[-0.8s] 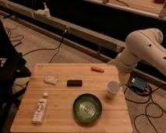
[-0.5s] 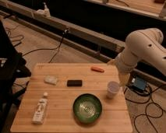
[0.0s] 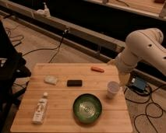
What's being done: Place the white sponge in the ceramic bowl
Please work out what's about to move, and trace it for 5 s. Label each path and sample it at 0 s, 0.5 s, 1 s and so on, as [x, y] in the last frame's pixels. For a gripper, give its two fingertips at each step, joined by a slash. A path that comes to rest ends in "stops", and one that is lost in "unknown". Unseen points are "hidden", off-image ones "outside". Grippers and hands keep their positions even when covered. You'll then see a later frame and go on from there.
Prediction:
robot's right gripper: [120, 86]/[109, 67] [120, 86]/[109, 67] [120, 86]/[109, 67] [112, 82]/[102, 63] [93, 75]/[82, 58] [85, 76]/[74, 59] [82, 78]/[72, 62] [72, 82]/[62, 68] [61, 84]/[52, 72] [55, 83]/[47, 70] [56, 83]/[48, 70]

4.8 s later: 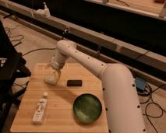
white sponge: [51, 80] [51, 80] [51, 80] [51, 80] [51, 80] [52, 79] [56, 78] [59, 78] [68, 86] [78, 95] [85, 101]
robot's right gripper: [55, 83]/[47, 70] [55, 84]/[50, 71] [55, 87]/[51, 74] [54, 87]/[51, 76] [54, 84]/[52, 78] [55, 81]/[55, 79] [59, 79]/[58, 76] [63, 80]/[62, 78] [73, 88]/[71, 85] [84, 100]/[80, 92] [92, 110]/[86, 93]

